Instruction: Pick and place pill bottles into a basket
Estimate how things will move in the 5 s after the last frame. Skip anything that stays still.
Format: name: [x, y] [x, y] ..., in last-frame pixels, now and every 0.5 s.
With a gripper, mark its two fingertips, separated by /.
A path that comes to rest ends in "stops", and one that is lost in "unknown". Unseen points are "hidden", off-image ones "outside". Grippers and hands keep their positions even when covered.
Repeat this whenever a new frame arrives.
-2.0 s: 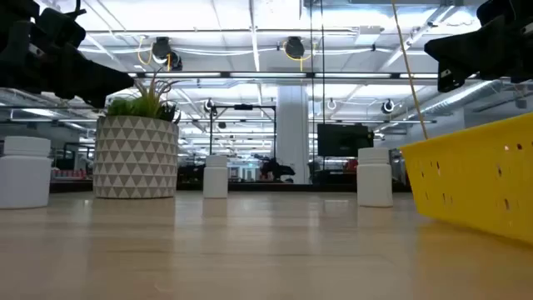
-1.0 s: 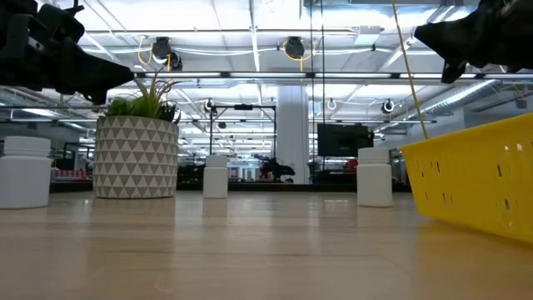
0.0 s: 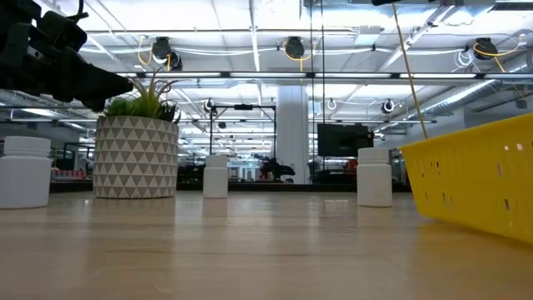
robot's right gripper: [373, 1]/[373, 1] [373, 67]/[373, 67] [350, 96]/[350, 96] [350, 99]/[354, 99] [365, 113]/[369, 113] [365, 130]/[370, 129] [362, 134]/[366, 133] [371, 149]/[375, 147] [366, 152]/[371, 150] stops

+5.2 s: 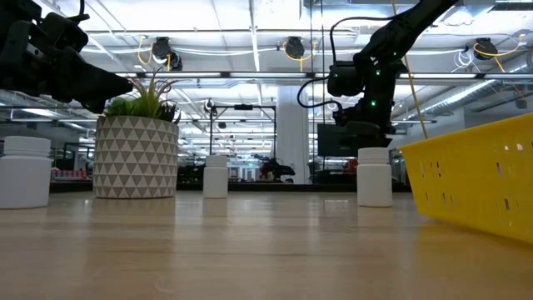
white pill bottle: hidden [366, 177] [348, 148] [343, 85] [379, 32] [437, 40] [483, 109] [495, 146] [491, 154] [486, 162] [487, 166]
yellow plastic basket: [479, 178] [479, 178] [479, 178] [479, 178] [479, 178] [479, 178] [479, 178] [478, 172] [476, 162] [475, 152] [473, 161]
robot's right gripper: [366, 158]/[371, 156] [366, 157]/[368, 156] [347, 137]/[349, 137] [351, 60]/[350, 65] [398, 5]/[390, 20] outside/[455, 19] [487, 68]/[473, 81] [514, 101]/[496, 111] [512, 138]/[496, 144] [511, 136]/[494, 144] [515, 126]/[482, 146]

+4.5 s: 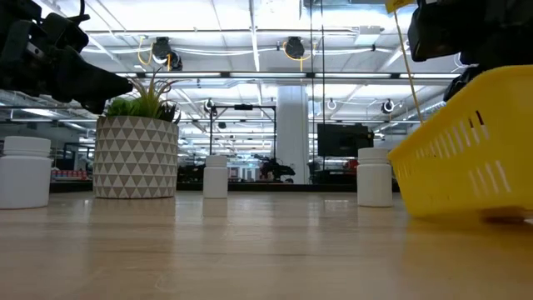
white pill bottle: [486, 162] [487, 166] [487, 169] stops
yellow plastic basket: [475, 152] [473, 161] [472, 170] [471, 179] stops
robot's left gripper: [132, 89]/[127, 85] [132, 89]/[127, 85] [132, 89]/[127, 85] [132, 89]/[127, 85] [132, 89]/[127, 85] [132, 104]/[128, 101] stops
robot's right gripper: [511, 136]/[494, 144] [515, 126]/[482, 146] [467, 99]/[450, 121] [375, 43]/[370, 66] [358, 75]/[356, 84] [367, 102]/[363, 107] [375, 124]/[370, 127] [382, 139]/[376, 144] [376, 138]/[371, 143] [374, 137]/[369, 142] [378, 149]/[373, 153]

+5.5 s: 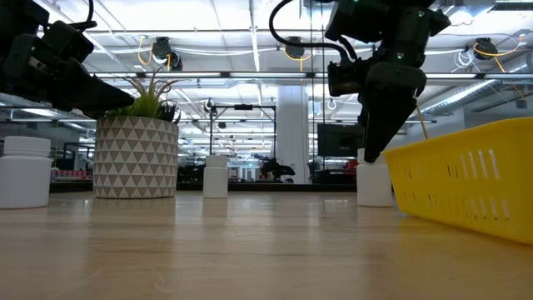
white pill bottle: [488, 173] [488, 173] [488, 173] [488, 173] [488, 173] [488, 173] [488, 173] [488, 173] [495, 173] [505, 173] [505, 173]
white pill bottle: [374, 178] [368, 172] [358, 94] [405, 87] [431, 113] [474, 108] [521, 93] [531, 121] hidden hidden hidden
robot's right gripper: [375, 150]/[371, 153] [370, 148]/[366, 150] [367, 72]/[362, 80] [413, 54]/[406, 64] [437, 78]/[425, 90] [459, 67]/[443, 83] outside/[513, 61] outside outside outside outside

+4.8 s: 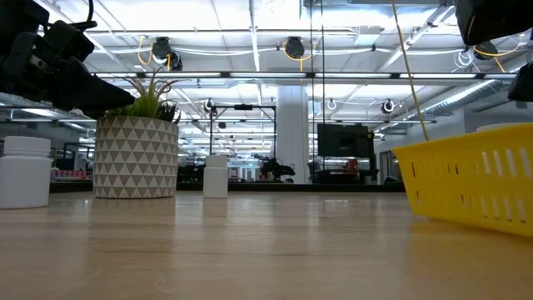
robot's left gripper: [134, 100]/[130, 96] [134, 100]/[130, 96] [144, 70]/[141, 66] [152, 57]/[150, 53] [152, 57]/[150, 52] [153, 57]/[150, 52] [153, 58]/[150, 53] [153, 59]/[151, 54] [169, 59]/[169, 55] [188, 54]/[189, 52] [212, 84]/[213, 82]
robot's right gripper: outside outside/[492, 48] [379, 2]/[383, 11] [411, 10]/[404, 25] outside/[438, 12] [463, 13]/[443, 28] [450, 40]/[432, 52] [412, 74]/[405, 81] [401, 86]/[401, 92] stops

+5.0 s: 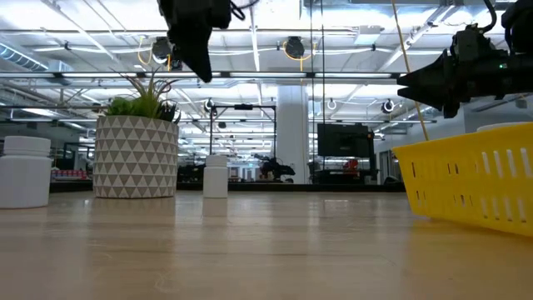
white pill bottle: [216, 177] [216, 177] [216, 177] [216, 177] [216, 177] [216, 177] [215, 177] [214, 177] [241, 132] [274, 75] [301, 30]
robot's left gripper: [212, 84]/[213, 82] [203, 125]/[205, 122] [221, 139]/[221, 138] [228, 151]/[226, 151] [222, 159]/[219, 160] [221, 164]/[218, 165] [222, 167]/[218, 168] [221, 167]/[219, 167] [225, 164]/[222, 164] [274, 93]/[266, 85] [313, 17]/[305, 2]

